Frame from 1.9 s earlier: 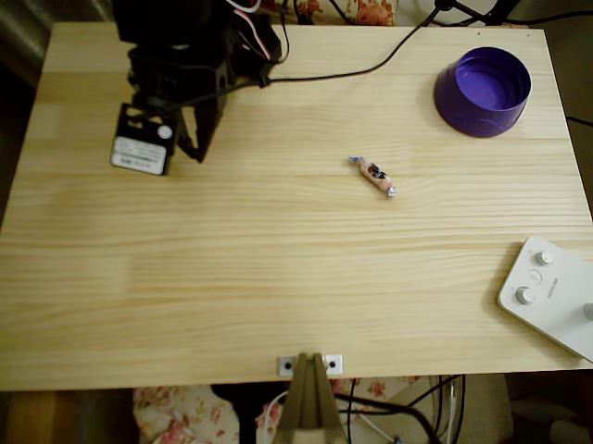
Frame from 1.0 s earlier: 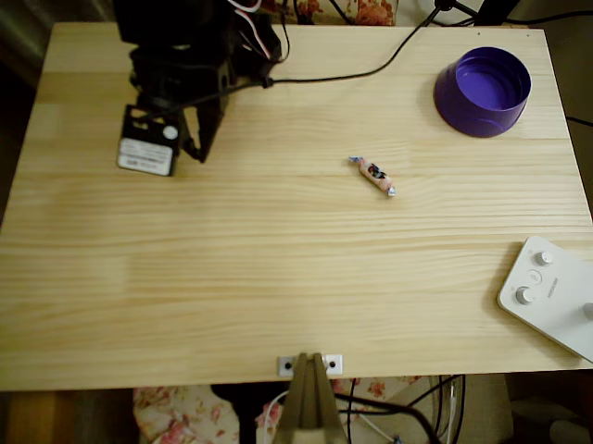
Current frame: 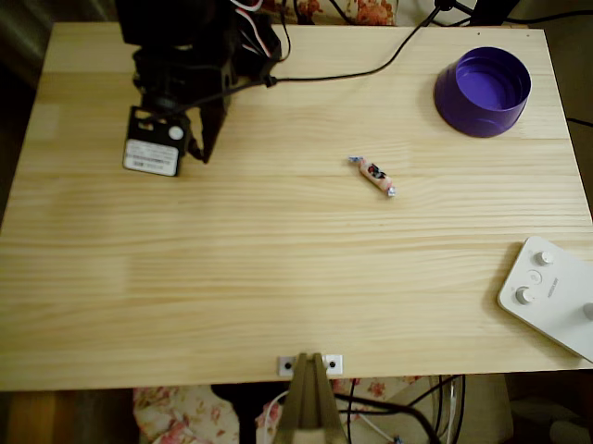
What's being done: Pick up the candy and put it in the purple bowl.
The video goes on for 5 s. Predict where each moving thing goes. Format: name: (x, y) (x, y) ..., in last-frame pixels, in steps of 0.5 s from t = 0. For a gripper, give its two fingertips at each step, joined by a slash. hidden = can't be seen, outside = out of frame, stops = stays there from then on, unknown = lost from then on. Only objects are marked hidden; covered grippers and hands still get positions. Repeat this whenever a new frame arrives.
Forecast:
pink wrapped candy: (373, 176) (373, 176) (373, 176) (373, 176) (373, 176) (373, 176) (373, 176) (373, 176) (373, 176) (373, 176) (404, 212)
gripper: (206, 163)/(205, 163) (209, 162)/(209, 162) (234, 163)/(233, 163) (312, 169)/(311, 169) (367, 130)/(362, 133) (382, 142)/(350, 160) (402, 150)/(368, 172) (393, 163)/(358, 182) (394, 163)/(360, 182) (392, 165)/(359, 181) (397, 172)/(396, 172)

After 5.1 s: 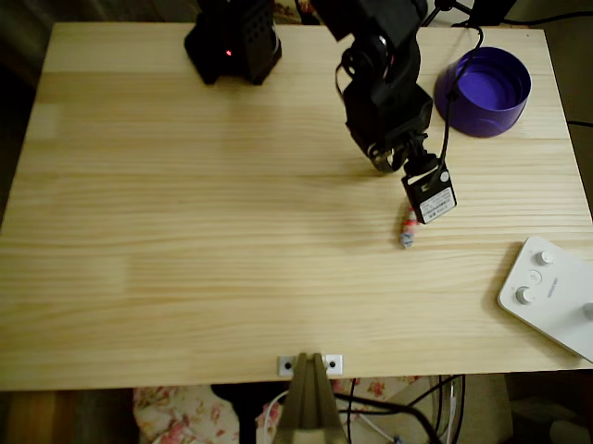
pink wrapped candy: (411, 221) (402, 217) (403, 219) (404, 219) (404, 219) (404, 220) (401, 220) (391, 217) (382, 214) (451, 136) (503, 53)
gripper: (395, 172)/(394, 173) (386, 183)/(385, 183) (423, 206)/(422, 206) (424, 206)/(392, 210) (434, 207)/(397, 204) (428, 214)/(393, 208) (420, 225)/(394, 220) (411, 229)/(399, 227) (387, 217)/(374, 216) (460, 133)/(445, 141) outside/(549, 12)

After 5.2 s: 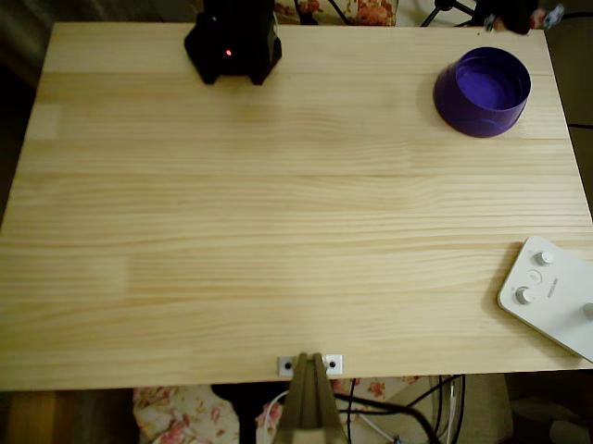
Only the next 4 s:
pink wrapped candy: (524, 19) (500, 74) (496, 77) (493, 79) hidden (493, 79) stops
gripper: (543, 12)/(536, 27) (543, 30)/(534, 51) (551, 39)/(532, 74) (528, 78)/(527, 79) (361, 149)/(360, 150) (217, 169)/(216, 169) (192, 161)/(191, 161) stops

